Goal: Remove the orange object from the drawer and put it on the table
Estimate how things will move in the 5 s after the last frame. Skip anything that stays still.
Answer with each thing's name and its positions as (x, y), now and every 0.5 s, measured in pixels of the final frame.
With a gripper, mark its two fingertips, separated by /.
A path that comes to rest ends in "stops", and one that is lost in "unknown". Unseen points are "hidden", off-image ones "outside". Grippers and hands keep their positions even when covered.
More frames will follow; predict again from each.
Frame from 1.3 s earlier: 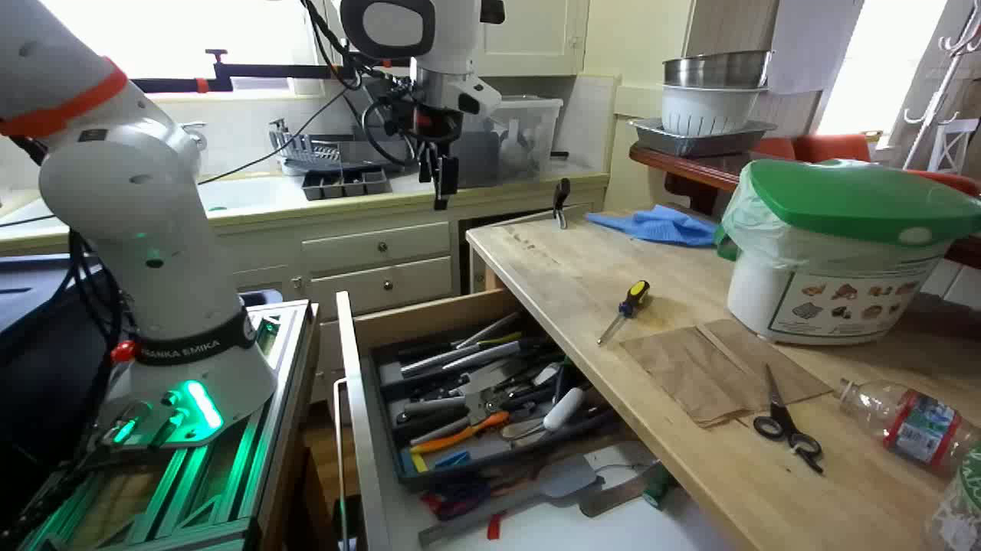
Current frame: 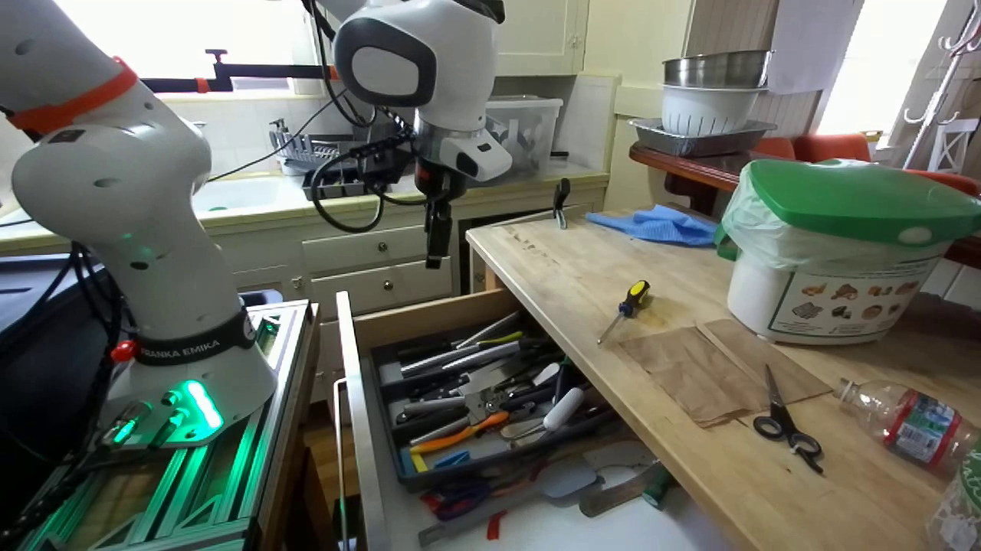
orange plastic utensil: (460, 435) (460, 435) (460, 435) (460, 435) (460, 435) (460, 435) (460, 435) (460, 435) (461, 435) (464, 436) (464, 414)
gripper: (433, 268)/(430, 235) (430, 325)/(434, 286) (435, 328)/(437, 289) (465, 372)/(459, 332) (471, 410)/(456, 367) (482, 414)/(464, 372) (495, 429)/(477, 397) (485, 432)/(474, 413) (488, 442)/(476, 424) (487, 431)/(484, 427) (494, 414)/(491, 410)

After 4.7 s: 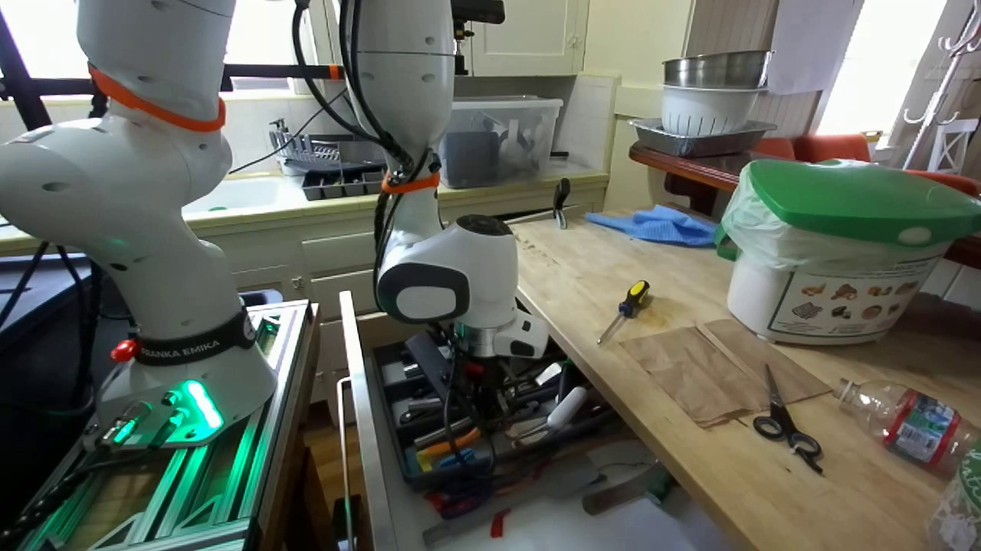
orange plastic utensil: (466, 436) (462, 395) (479, 337) (499, 279) (518, 220) (549, 231) (579, 242) (602, 251) (607, 259) (610, 274) (619, 284)
gripper: (489, 430)/(486, 426) (486, 391)/(483, 387) (484, 335)/(481, 331) (476, 238)/(472, 234) (548, 220)/(543, 218) (579, 235)/(574, 233) (610, 244)/(604, 243) (623, 249)/(617, 249) (629, 256)/(624, 257) (625, 272)/(620, 273) (637, 272)/(620, 275)

